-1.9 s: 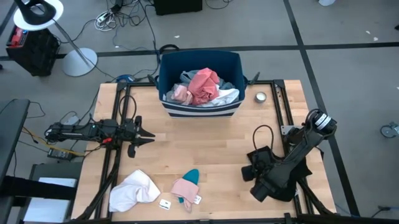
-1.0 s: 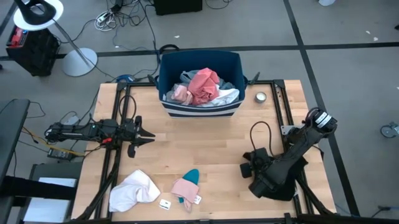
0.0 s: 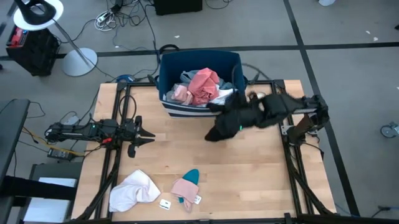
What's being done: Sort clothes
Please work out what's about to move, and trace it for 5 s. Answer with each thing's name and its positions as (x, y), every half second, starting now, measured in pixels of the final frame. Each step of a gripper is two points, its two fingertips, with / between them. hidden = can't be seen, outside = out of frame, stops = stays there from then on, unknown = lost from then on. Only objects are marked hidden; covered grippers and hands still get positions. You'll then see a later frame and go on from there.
black garment: (224, 123) (207, 86) (210, 73) (217, 84) stops
robot's left gripper: (155, 136)/(155, 140) (155, 136)/(155, 140) (155, 136)/(155, 140) (155, 136)/(155, 140) (155, 136)/(155, 140) (155, 136)/(155, 140) (155, 136)/(155, 140) (155, 136)/(155, 140) (154, 132)/(153, 136) (153, 140)/(152, 143) (154, 163)/(154, 167)
robot's right gripper: (225, 109)/(225, 109) (209, 58)/(209, 58) (213, 57)/(213, 57) (210, 86)/(211, 86) (204, 89)/(208, 88) (207, 78)/(212, 77) (207, 101)/(211, 96) (210, 130)/(213, 123) (211, 146)/(215, 141) (211, 157)/(214, 152) (212, 158)/(214, 154)

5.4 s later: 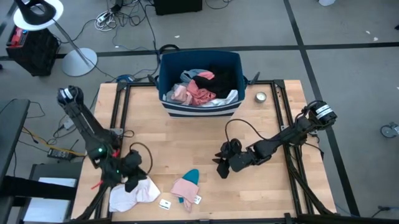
white garment: (133, 191) (134, 191) (134, 191) (135, 190) (139, 177) (152, 142) (167, 113) (183, 84) (190, 79) (189, 85) (189, 86)
robot's left gripper: (147, 175)/(147, 178) (138, 189)/(139, 193) (139, 188)/(139, 192) (140, 186)/(140, 186) (140, 165)/(140, 166) (148, 132)/(148, 132) (161, 84)/(161, 84) (181, 50)/(181, 50) (187, 63)/(187, 63) (191, 88)/(191, 88) (193, 90)/(194, 91)

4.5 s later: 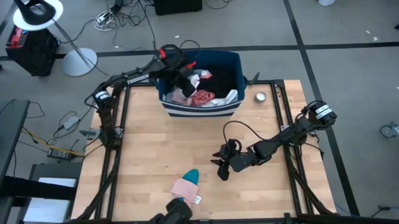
pink sock: (185, 192) (185, 192) (185, 192) (185, 192) (185, 192) (185, 192) (185, 192) (186, 193) (187, 187) (185, 169) (188, 144)
teal sock: (188, 184) (188, 184) (188, 184) (188, 184) (188, 184) (188, 184) (188, 184) (189, 185) (189, 180) (184, 171) (183, 169)
robot's left gripper: (191, 88)/(191, 88) (193, 90)/(194, 91) (192, 83)/(194, 86) (184, 78)/(186, 82) (175, 109)/(177, 113) (176, 150)/(176, 154) (178, 169)/(178, 173) (180, 181)/(180, 185) (183, 180)/(183, 180) (180, 163)/(180, 163) (185, 137)/(185, 137)

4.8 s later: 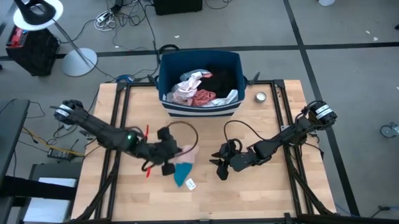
pink sock: (186, 155) (191, 128) (196, 102) (200, 86) stops
teal sock: (183, 169) (183, 169) (183, 169) (183, 169) (183, 169) (183, 169) (183, 169) (183, 169) (184, 169) (186, 166) (192, 152)
robot's left gripper: (183, 150)/(183, 150) (187, 109)/(187, 109) (188, 78)/(188, 78) (198, 81)/(199, 82) (200, 84)/(202, 89) (190, 85)/(192, 90) (180, 121)/(182, 127) (179, 149)/(182, 154) (185, 158)/(187, 163) (188, 159)/(189, 161) (195, 150)/(195, 150)

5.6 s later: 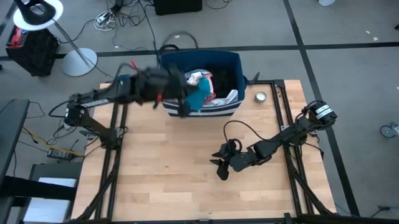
teal sock: (198, 95) (184, 73) (183, 78) (181, 83) (180, 87) stops
robot's left gripper: (198, 88)/(198, 88) (184, 67)/(184, 67) (184, 78)/(184, 78) (184, 76)/(186, 78) (179, 72)/(182, 75) (171, 94)/(173, 99) (158, 112)/(159, 118) (162, 133)/(161, 139) (168, 144)/(167, 149) (167, 141)/(167, 147) (166, 138)/(166, 143)

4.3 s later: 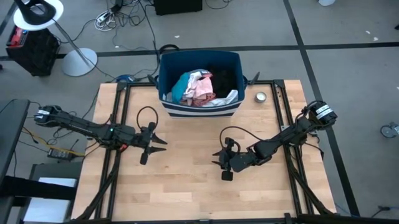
robot's left gripper: (167, 144)/(166, 149) (166, 139)/(166, 145) (165, 136)/(164, 141) (159, 132)/(158, 137) (154, 128)/(153, 134) (155, 131)/(154, 137) stops
robot's right gripper: (212, 162)/(213, 156) (212, 162)/(212, 156) (212, 162)/(212, 156) (212, 162)/(212, 156) (212, 162)/(212, 156) (212, 162)/(212, 156) (212, 162)/(212, 156) (214, 153)/(215, 147) (224, 146)/(225, 141) (237, 133)/(237, 128) (241, 131)/(241, 126)

